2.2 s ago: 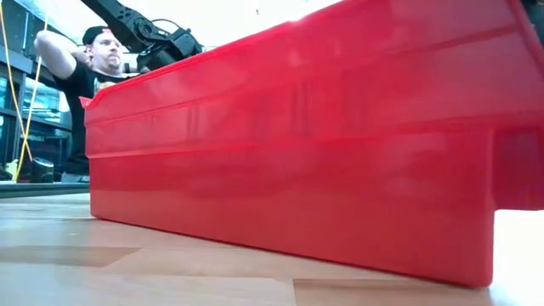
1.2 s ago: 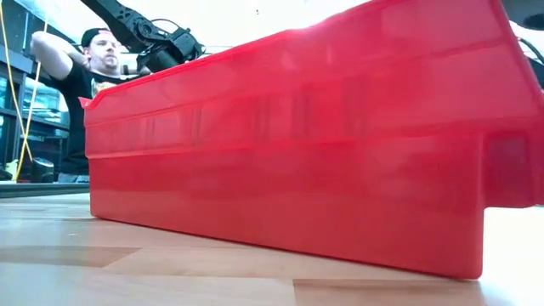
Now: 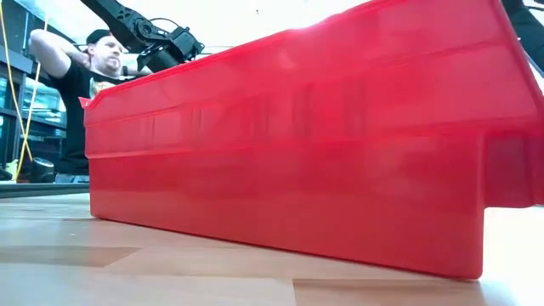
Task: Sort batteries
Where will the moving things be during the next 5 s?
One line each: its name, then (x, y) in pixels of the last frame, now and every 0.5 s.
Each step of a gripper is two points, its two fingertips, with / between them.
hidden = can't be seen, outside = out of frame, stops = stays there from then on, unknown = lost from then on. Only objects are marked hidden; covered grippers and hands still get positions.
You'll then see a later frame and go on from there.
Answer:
red plastic bin: (330, 148) (330, 148) (319, 147) (303, 146) stops
left gripper: (214, 160)/(219, 156) (214, 160)/(219, 157) (214, 162)/(219, 159) (214, 163)/(219, 160) (221, 174)/(228, 171) (233, 192)/(241, 189) (237, 200)/(242, 197) (231, 188)/(235, 186) (229, 164)/(232, 161) (240, 115)/(243, 114) (258, 52)/(260, 54)
right gripper: (382, 110)/(391, 110) (395, 101)/(404, 101) (394, 103)/(403, 105) (355, 121)/(363, 123) (328, 144)/(337, 144) (320, 142)/(329, 142) (319, 140)/(327, 140) (319, 140)/(327, 140) (324, 125)/(332, 125) outside outside

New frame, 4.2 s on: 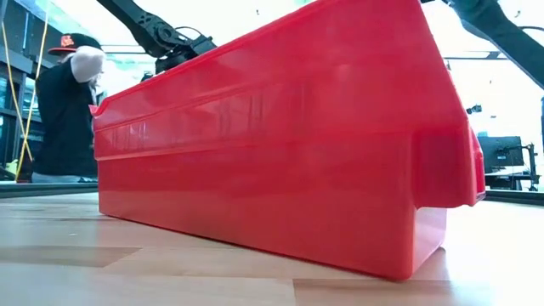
left gripper: (230, 153)/(233, 150) (247, 90)/(250, 90) (265, 27)/(267, 29) (170, 70)/(175, 68) (181, 100)/(194, 95) (195, 28)/(192, 30) (176, 59)/(174, 61) (189, 48)/(186, 51) (196, 45)/(190, 58) (195, 49)/(188, 62) (193, 42)/(189, 57)
right gripper: (327, 115)/(336, 115) outside outside outside outside outside outside (508, 123)/(520, 123) (534, 163)/(539, 159) (540, 187)/(542, 181) (540, 191)/(542, 185)

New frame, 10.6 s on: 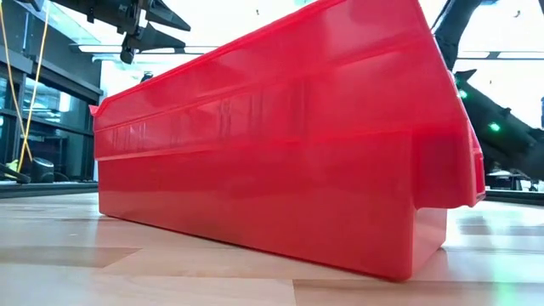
left gripper: (191, 30)/(186, 46) (190, 31)/(185, 47) (190, 31)/(185, 46) (190, 31)/(185, 46) (189, 0)/(189, 20) outside outside (137, 38)/(136, 43) (138, 40)/(137, 44) (138, 40)/(137, 44) (134, 48)/(133, 52)
right gripper: outside outside outside (357, 110)/(366, 110) (310, 51)/(321, 51) outside outside (424, 17)/(421, 14) (389, 38)/(388, 34) (404, 73)/(402, 69) (422, 83)/(420, 79)

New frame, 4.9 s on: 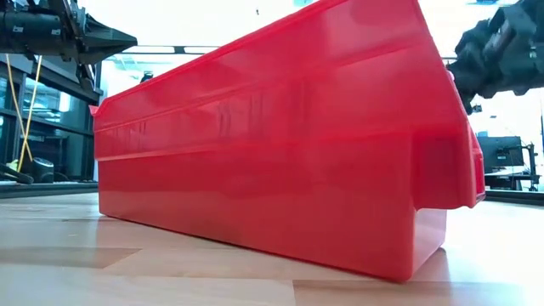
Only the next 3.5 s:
left gripper: (138, 40)/(137, 44) (121, 80)/(118, 85) (116, 102)/(113, 107) (122, 99)/(119, 105) stops

